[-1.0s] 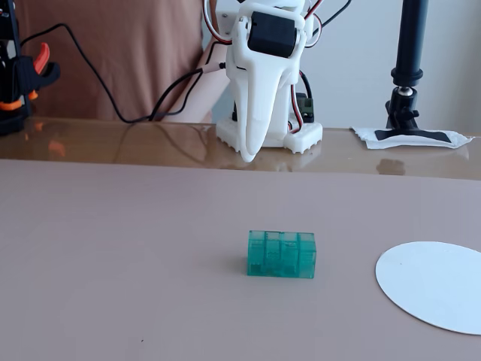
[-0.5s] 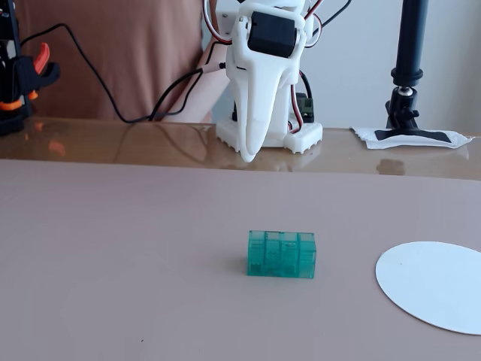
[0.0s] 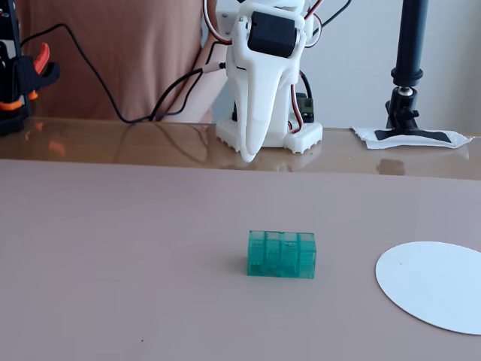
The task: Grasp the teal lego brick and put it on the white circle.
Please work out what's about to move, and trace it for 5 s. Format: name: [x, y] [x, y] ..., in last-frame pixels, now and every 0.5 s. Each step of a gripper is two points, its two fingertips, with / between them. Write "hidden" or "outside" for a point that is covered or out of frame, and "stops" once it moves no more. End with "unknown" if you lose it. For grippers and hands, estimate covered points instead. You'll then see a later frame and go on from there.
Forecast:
teal lego brick: [282, 254] [282, 254] [282, 254] [282, 254] [280, 252] [277, 247] [313, 166] [377, 35] [452, 170] [446, 249] [458, 259]
white robot gripper: [247, 159]/[251, 153] [253, 161]/[257, 154] [262, 146]/[267, 139] [259, 124]/[263, 115] [253, 153]/[260, 150] [258, 217]/[274, 232] [295, 162]/[320, 181] [353, 29]/[386, 41] [437, 169]/[479, 180] [427, 247]/[466, 269] [449, 213]/[479, 222]

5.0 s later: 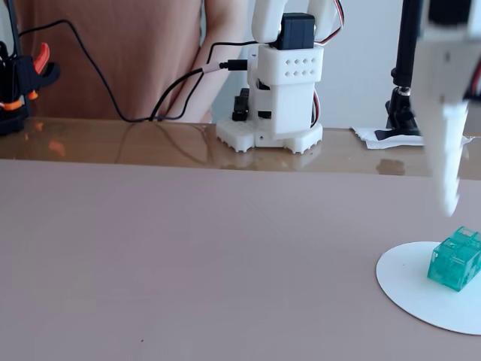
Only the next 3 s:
white robot gripper: [449, 213]/[479, 222] [382, 158]/[404, 159] [315, 102]/[327, 97] [262, 68]/[267, 57] [266, 120]/[270, 112] [268, 162]/[273, 155] [268, 163]/[272, 156]

